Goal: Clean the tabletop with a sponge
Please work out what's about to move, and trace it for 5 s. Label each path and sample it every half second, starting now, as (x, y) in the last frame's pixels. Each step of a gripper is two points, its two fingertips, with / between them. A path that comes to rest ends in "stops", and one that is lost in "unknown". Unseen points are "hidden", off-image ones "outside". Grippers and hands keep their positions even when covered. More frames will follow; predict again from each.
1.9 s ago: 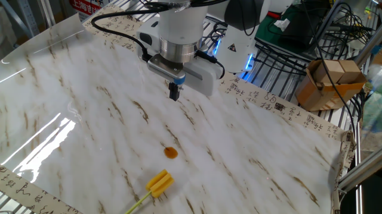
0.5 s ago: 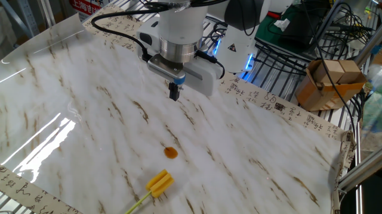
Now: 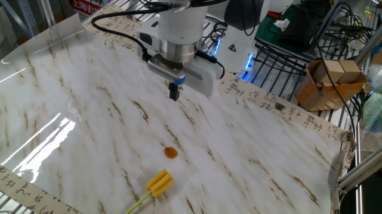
gripper: (173, 98)/(173, 98) (173, 98)/(173, 98) (174, 98)/(174, 98) (175, 100)/(175, 100) (173, 109)/(173, 109) (170, 115)/(170, 115) (168, 118)/(168, 118) stops

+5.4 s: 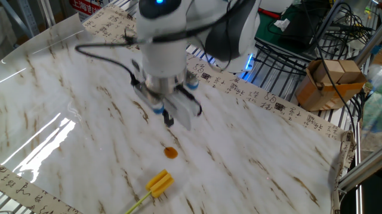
gripper: (168, 124)/(168, 124) (165, 145)/(165, 145) (157, 159)/(157, 159) (155, 168)/(155, 168) (149, 176)/(149, 176) (147, 182)/(147, 182) (146, 187)/(146, 187) (144, 189)/(144, 189) (144, 189)/(144, 189) (144, 189)/(144, 189) (137, 179)/(153, 201)

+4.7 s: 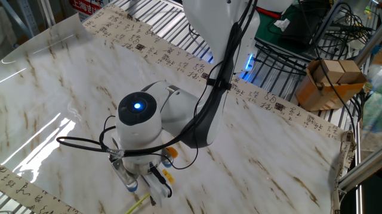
yellow sponge brush with green handle: (148, 193) (148, 193) (148, 193) (148, 193) (148, 193) (148, 193) (148, 193) (149, 195) (148, 193) (148, 189) (151, 174)
gripper: (144, 189)/(144, 189) (138, 178)/(153, 201) (139, 177)/(153, 201) (136, 187)/(152, 211) (135, 187)/(151, 211) (135, 187)/(151, 210) (135, 187)/(151, 210) (135, 187)/(151, 210) (143, 198)/(143, 198) (145, 191)/(145, 191) (149, 179)/(149, 179)

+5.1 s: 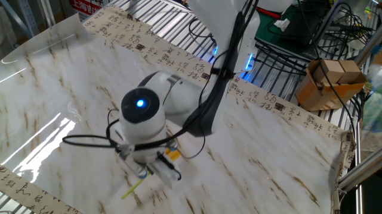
yellow sponge brush with green handle: (152, 171) (152, 167) (153, 163) (153, 159) (153, 157) (155, 156) (155, 157) (155, 158) (156, 160) (157, 161) (159, 162)
gripper: (150, 173)/(150, 173) (153, 163)/(153, 163) (152, 163)/(152, 163) (149, 161)/(149, 161) (149, 159)/(149, 159) (151, 158)/(151, 158) (152, 158)/(152, 158) (153, 160)/(153, 160) (154, 161)/(154, 161) (155, 162)/(155, 162) (158, 163)/(158, 163)

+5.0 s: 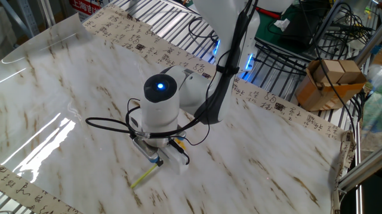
yellow sponge brush with green handle: (159, 162) (159, 162) (160, 162) (161, 163) (161, 164) (160, 164) (159, 164) (158, 162) (156, 158) (155, 157) (154, 156)
gripper: (158, 163)/(158, 163) (159, 163)/(159, 163) (160, 163)/(160, 163) (161, 164)/(161, 164) (161, 165)/(161, 165) (159, 167)/(159, 167) (158, 166)/(158, 166) (157, 164)/(157, 164) (155, 160)/(155, 160) (154, 159)/(154, 159) (152, 158)/(152, 158)

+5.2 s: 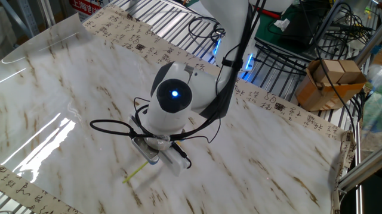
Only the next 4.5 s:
gripper: (151, 159)/(151, 159) (151, 159)/(151, 159) (151, 158)/(151, 158) (151, 158)/(151, 158) (151, 158)/(151, 158) (141, 155)/(159, 175) (139, 160)/(157, 179) stops

